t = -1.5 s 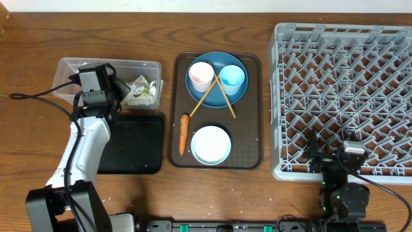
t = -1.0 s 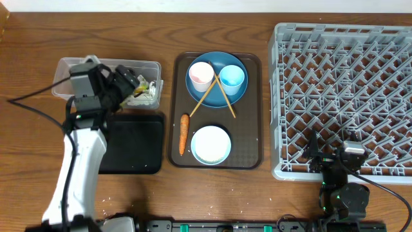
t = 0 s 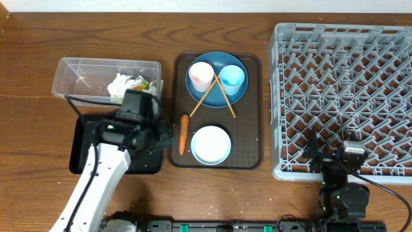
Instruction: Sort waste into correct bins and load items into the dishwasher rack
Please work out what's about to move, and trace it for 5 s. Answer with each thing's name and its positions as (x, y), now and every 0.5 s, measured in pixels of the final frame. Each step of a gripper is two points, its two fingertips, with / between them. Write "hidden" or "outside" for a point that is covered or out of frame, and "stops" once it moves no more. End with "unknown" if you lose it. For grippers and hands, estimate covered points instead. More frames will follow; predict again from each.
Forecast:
robot's left gripper: (158, 141)/(172, 137) (166, 131)/(180, 130) (170, 134)/(183, 132) (177, 132)/(190, 131) (174, 132)/(187, 131) (174, 132)/(187, 131) (175, 132)/(187, 131) (178, 132)/(191, 131) (178, 132)/(190, 132) (179, 132)/(188, 132) (180, 129)/(185, 129)

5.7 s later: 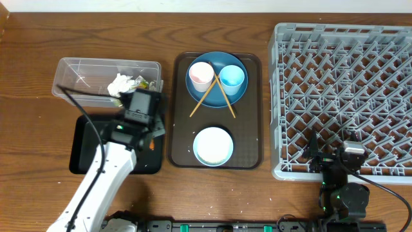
orange carrot: (151, 128) (134, 136) (124, 144) (123, 148) (123, 148) (123, 148) (123, 148) hidden hidden (123, 148) (123, 148)
robot's left gripper: (141, 124)/(146, 122) (119, 140)/(123, 136) (121, 146)/(125, 141) (113, 153)/(125, 137) (111, 141)/(128, 124) (151, 128)/(168, 122) (165, 122)/(185, 118) (169, 132)/(196, 130) (211, 136)/(226, 137) (231, 143)/(241, 145) (226, 145)/(236, 146)

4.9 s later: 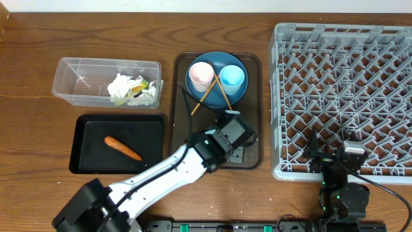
robot's left gripper: (227, 144)/(237, 146) (226, 145)/(235, 147) (226, 151)/(236, 153) (226, 152)/(235, 153) (228, 148)/(237, 150) (227, 149)/(236, 151) (228, 147)/(234, 149) (227, 148)/(232, 149) (227, 148)/(232, 149) (227, 149)/(228, 149) (227, 149)/(227, 149)

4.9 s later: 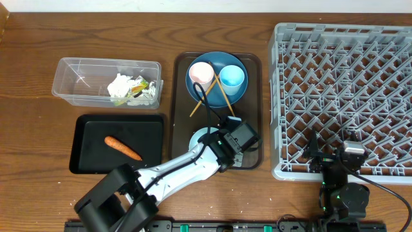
light blue bowl: (209, 146) (204, 142) (178, 134) (159, 130) (152, 126) (146, 128) (142, 129) (139, 129) (136, 128) (127, 131) (127, 132)
white rice: (209, 146) hidden hidden (151, 131) (149, 130) hidden hidden hidden (138, 150) stops
robot's left gripper: (227, 149)/(227, 150) (221, 145)/(222, 145) (194, 135)/(194, 135) (175, 126)/(176, 126) (165, 121)/(165, 121) (154, 121)/(154, 121) (133, 126)/(133, 126) (133, 123)/(133, 123) (132, 123)/(132, 123) (122, 125)/(122, 125) (123, 126)/(123, 126)

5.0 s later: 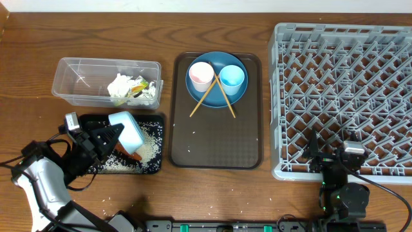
orange carrot: (123, 148) (123, 148) (123, 148) (123, 148) (123, 148) (121, 148) (113, 146) (110, 147) (109, 148) (109, 148) hidden
light blue bowl: (127, 132) (130, 134) (133, 137) (131, 138) (138, 141) (156, 143) (156, 149) (131, 136) (137, 133) (152, 134) (134, 129)
black tray bin: (117, 144) (117, 144) (117, 144) (117, 144) (117, 144) (115, 144) (107, 144) stops
white rice: (136, 149) (136, 149) (136, 149) (136, 149) (136, 149) (134, 148) (123, 147) (120, 146) stops
robot's left gripper: (123, 126)/(123, 126) (124, 128)/(124, 127) (126, 129)/(126, 128) (125, 129)/(125, 129) (135, 130)/(136, 130) (168, 133)/(168, 133) (171, 139)/(172, 139) (155, 130)/(156, 129) (149, 125)/(150, 125) (173, 135)/(174, 135) (141, 127)/(141, 127)

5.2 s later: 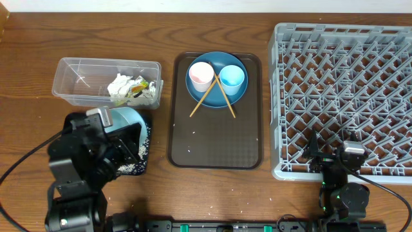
light blue bowl: (126, 128) (127, 117) (119, 119) (133, 123) (161, 129) (187, 136) (209, 140) (214, 140) stops
robot's left gripper: (139, 124)/(139, 124) (126, 112)/(126, 112) (115, 113)/(115, 112) (129, 115)/(130, 115) (177, 130)/(177, 130) (213, 141)/(214, 141) (226, 142)/(226, 142) (225, 140)/(236, 142) (194, 134)/(204, 134) (124, 153)/(129, 150) (84, 180)/(94, 165)

